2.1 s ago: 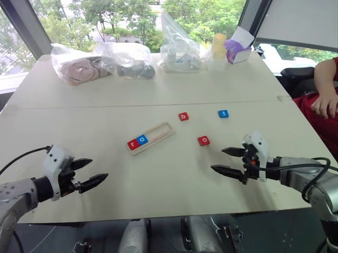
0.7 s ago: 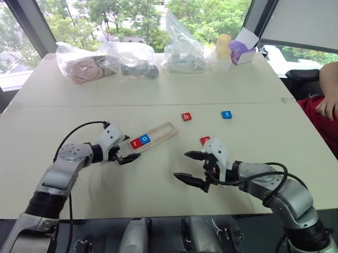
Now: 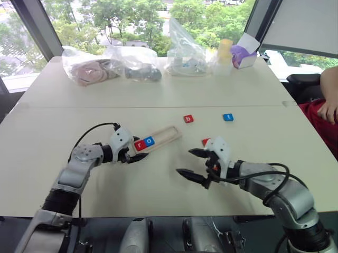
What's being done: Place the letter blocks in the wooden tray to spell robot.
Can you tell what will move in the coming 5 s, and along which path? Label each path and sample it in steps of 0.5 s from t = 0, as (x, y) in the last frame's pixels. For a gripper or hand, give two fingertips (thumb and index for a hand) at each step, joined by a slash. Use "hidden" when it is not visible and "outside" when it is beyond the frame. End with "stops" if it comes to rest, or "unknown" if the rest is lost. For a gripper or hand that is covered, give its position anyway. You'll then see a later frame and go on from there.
wooden tray: (157, 140) (165, 154) (166, 153) (162, 154) (163, 154) (166, 154) stops
red letter r block: (140, 145) (147, 152) (148, 152) (143, 154) (143, 154) (146, 154) stops
blue letter o block: (149, 141) (157, 152) (158, 152) (153, 153) (154, 153) (157, 153) stops
red letter b block: (189, 119) (187, 119) (186, 118) (181, 117) (186, 116) (211, 113) (221, 129) (232, 145) (232, 154) (204, 149) (176, 143)
blue letter t block: (228, 118) (227, 117) (226, 116) (221, 114) (220, 114) hidden hidden hidden (223, 114) (224, 115) (226, 115)
left gripper: (140, 138)/(149, 153) (150, 144)/(151, 164) (147, 138)/(148, 160) (121, 126)/(130, 147) (128, 120)/(141, 139) (148, 123)/(158, 145) (151, 133)/(158, 157) (155, 143)/(159, 169) (152, 147)/(155, 174) (135, 144)/(140, 168) (118, 141)/(125, 162)
right gripper: (188, 151)/(176, 169) (208, 143)/(193, 158) (204, 138)/(189, 150) (183, 113)/(174, 120) (185, 112)/(181, 118) (210, 108)/(205, 117) (223, 123)/(216, 137) (235, 138)/(227, 156) (235, 147)/(228, 166) (203, 142)/(199, 158) (172, 138)/(171, 150)
human hand: (337, 115)/(337, 123) (337, 114)/(337, 122) (337, 113)/(335, 121) (336, 110)/(331, 116) (335, 110)/(330, 116) (337, 112)/(336, 119) (337, 111)/(334, 118) (337, 110)/(333, 117) (337, 110)/(332, 117) (337, 111)/(334, 118) (337, 112)/(336, 120)

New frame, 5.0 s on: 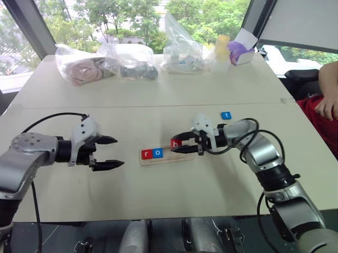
red letter b block: (176, 143) (169, 151) (168, 149) (168, 148) (168, 150) (167, 152) (167, 152) (165, 152) stops
red letter o block: hidden hidden (206, 142) (206, 142) (206, 142) (206, 142) (206, 142) (204, 141) (208, 141) (228, 146) (228, 147)
left gripper: (118, 141)/(125, 162) (124, 145)/(131, 167) (125, 143)/(133, 164) (125, 143)/(134, 164) (127, 142)/(135, 162) (128, 141)/(137, 162) (137, 140)/(145, 161) (144, 139)/(151, 160) (154, 138)/(160, 161) (167, 140)/(170, 166) (158, 143)/(159, 169)
right gripper: (172, 138)/(171, 150) (165, 146)/(165, 157) (163, 143)/(163, 154) (161, 139)/(162, 156) (164, 137)/(165, 154) (167, 132)/(168, 150) (183, 126)/(179, 139) (195, 132)/(190, 141) (209, 138)/(204, 144) (228, 142)/(223, 149) (231, 140)/(224, 155)

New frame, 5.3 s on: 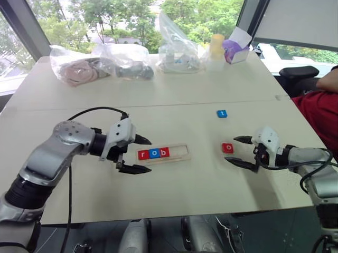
red letter o block: (228, 148) (226, 148) (190, 146) (179, 150) (176, 150) stops
left gripper: (152, 144)/(152, 170) (147, 145)/(149, 171) (135, 145)/(139, 169) (132, 146)/(137, 169) (132, 146)/(138, 169) (131, 147)/(137, 169) (133, 146)/(139, 168) (134, 144)/(141, 166) (138, 137)/(145, 159) (153, 118)/(162, 139) (155, 114)/(165, 135)
right gripper: (233, 139)/(224, 158) (225, 143)/(222, 155) (187, 140)/(186, 152) (175, 144)/(176, 155) (172, 143)/(173, 156) (169, 141)/(171, 161) (174, 138)/(176, 161) (175, 134)/(175, 157) (192, 107)/(182, 125) (215, 108)/(206, 115) (219, 110)/(213, 115)

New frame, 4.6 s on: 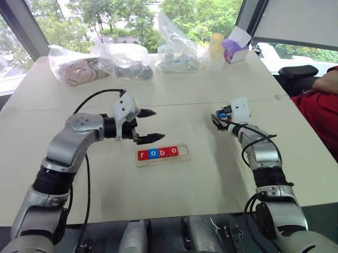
blue letter t block: (221, 114) (220, 114) (229, 126) (224, 147) (226, 147) (225, 146) (211, 145) (187, 148) (185, 150) stops
left gripper: (156, 113)/(165, 135) (155, 114)/(165, 135) (157, 124)/(165, 147) (166, 129)/(173, 153) (153, 137)/(156, 162) (154, 140)/(157, 167) (141, 140)/(146, 164) stops
right gripper: (220, 110)/(212, 114) (218, 110)/(213, 116) (227, 122)/(222, 129) (221, 138)/(212, 141) (230, 137)/(220, 154) (224, 137)/(218, 156) (209, 141)/(206, 150) (184, 142)/(184, 153) (182, 145)/(182, 156) (179, 141)/(180, 158) (187, 133)/(186, 154)

